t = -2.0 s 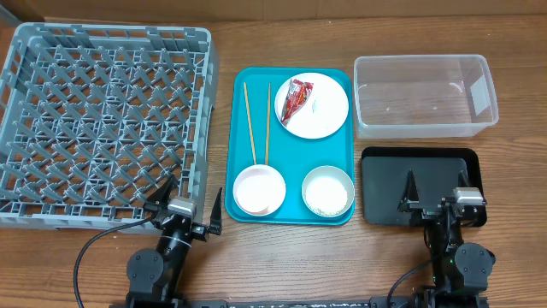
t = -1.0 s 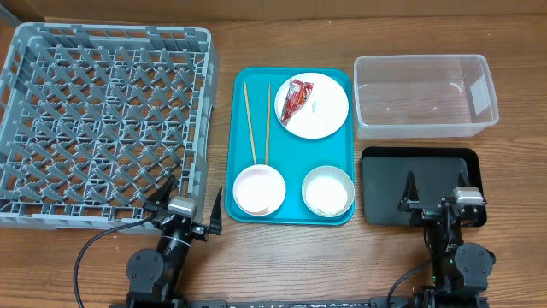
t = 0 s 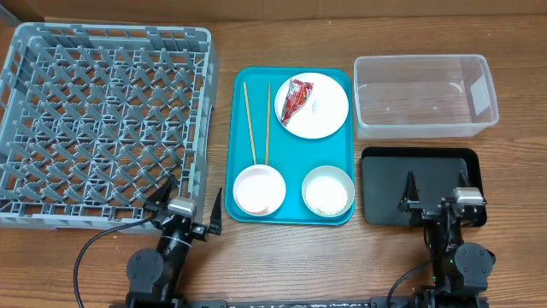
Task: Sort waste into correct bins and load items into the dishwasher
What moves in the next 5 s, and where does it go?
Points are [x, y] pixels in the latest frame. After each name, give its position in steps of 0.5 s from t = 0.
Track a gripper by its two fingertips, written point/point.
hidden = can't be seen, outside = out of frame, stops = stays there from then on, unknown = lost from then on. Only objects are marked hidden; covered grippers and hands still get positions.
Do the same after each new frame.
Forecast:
white cup: [260, 189] [260, 189] [260, 189] [260, 189] [260, 189] [260, 189] [260, 189] [260, 189] [274, 163] [288, 138] [293, 131]
robot's left gripper: [175, 177]/[219, 189] [175, 176]/[220, 189] [186, 175]/[229, 192] [190, 146]/[233, 162] [204, 137]/[244, 139] [162, 140]/[211, 134] [151, 149]/[202, 142] [150, 149]/[201, 141] [151, 149]/[202, 141] [153, 148]/[204, 141] [234, 110]/[261, 129]
robot's right gripper: [413, 171]/[459, 174] [413, 171]/[459, 175] [403, 170]/[448, 167] [408, 144]/[450, 144] [385, 115]/[417, 125] [282, 168]/[311, 169] [275, 185]/[291, 186] [277, 174]/[295, 174] [262, 195]/[274, 193] [296, 165]/[296, 165] [325, 122]/[325, 122]

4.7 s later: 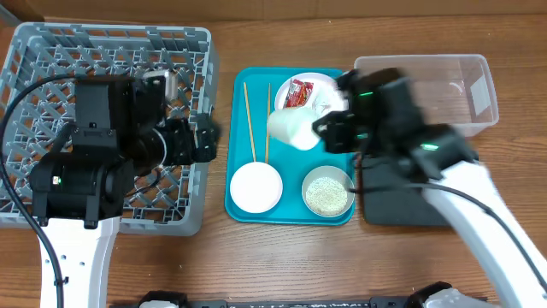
white cup: [293, 127] [293, 134] [282, 136] [275, 134] [229, 154] [153, 189] [155, 199] [171, 203] [171, 203] [171, 203] hidden
robot's left gripper: [172, 134]/[219, 130] [255, 113]/[268, 138] [272, 118]/[270, 139] [275, 122]/[274, 137] [240, 120]/[256, 122] [128, 190]/[159, 175] [135, 198]/[161, 184] [143, 203]/[181, 182] [151, 133]/[198, 124] [168, 120]/[218, 125] [144, 141]/[204, 154]
robot's right gripper: [317, 129]/[317, 129] [314, 126]/[314, 126] [296, 125]/[296, 125] [285, 137]/[288, 112] [320, 120]/[338, 122] [336, 129]/[369, 141] [337, 130]/[370, 141] [337, 131]/[371, 142] [308, 131]/[343, 133] [289, 120]/[327, 119] [276, 99]/[308, 99]

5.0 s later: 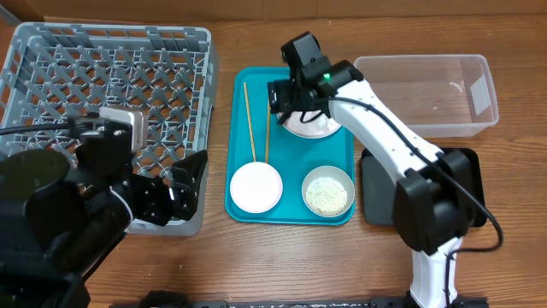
red wrapper: hidden hidden [297, 103] [369, 90] hidden [378, 105] hidden [378, 105] stops
crumpled white napkin: [321, 109] [322, 111] [323, 114] [323, 114] [323, 114] hidden hidden hidden [369, 113] stops
robot's right gripper: [276, 99]/[308, 99] [294, 111]/[310, 113] [302, 110]/[302, 110] [388, 84]/[389, 84] [338, 86]/[362, 90] [309, 108]/[332, 106] [321, 118]/[322, 118] [376, 69]/[378, 69] [356, 96]/[381, 101] [309, 155]/[336, 152] [304, 186]/[317, 183]

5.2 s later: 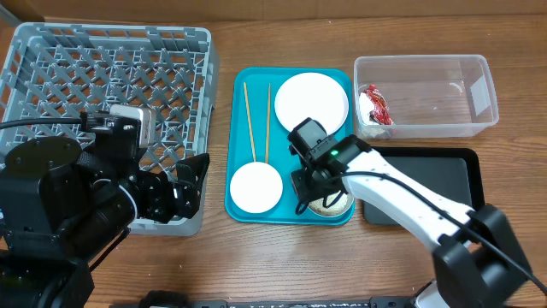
light grey bowl: [328, 191] [331, 187] [353, 180] [378, 175] [385, 174] [390, 165] [396, 156] [400, 153] [409, 160] [400, 166] [368, 170]
white rice: [327, 196] [330, 192] [352, 184] [382, 182] [397, 191] [401, 194] [404, 192] stops
robot's right gripper: [303, 193]/[316, 190] [311, 196]/[312, 196] [329, 178]/[329, 178] [367, 167]/[367, 167] [380, 180]/[380, 180] [399, 159]/[399, 159] [401, 153]/[401, 153] [408, 149]/[408, 149] [417, 156]/[417, 156] [411, 163]/[411, 163] [385, 160]/[385, 160]

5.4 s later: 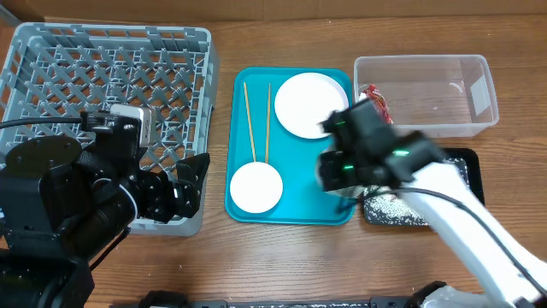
light grey bowl: [342, 173] [333, 177] [325, 182] stops
robot's left gripper: [149, 146]/[206, 158] [149, 146]/[206, 158] [149, 146]/[206, 158] [149, 146]/[206, 158] [149, 146]/[206, 158] [149, 146]/[206, 158] [149, 146]/[206, 158] [149, 146]/[206, 158] [158, 129]/[213, 138] [218, 146]/[251, 146] [269, 177]/[284, 179]
robot's right gripper: [323, 176]/[323, 176] [300, 186]/[319, 182] [283, 148]/[329, 139] [373, 114]/[428, 116] [437, 159]/[492, 165] [411, 181]/[458, 184] [405, 173]/[451, 172] stops

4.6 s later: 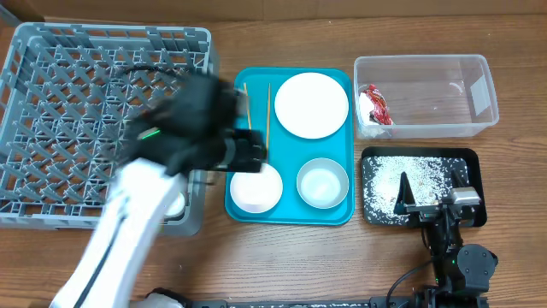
wooden chopstick: [250, 123] [250, 123] [250, 123] [250, 123] [250, 123] [250, 123] [250, 123] [249, 113] [213, 108] [183, 112] [181, 121]
robot's left gripper: [238, 157]/[269, 159] [265, 183]/[279, 184] [230, 187]/[249, 186] [228, 192]/[234, 192] [212, 180]/[254, 175] [237, 130]/[263, 127] [248, 133]/[255, 132] [250, 122]/[250, 122] [211, 112]/[211, 112] [178, 109]/[178, 109] [172, 125]/[190, 126]

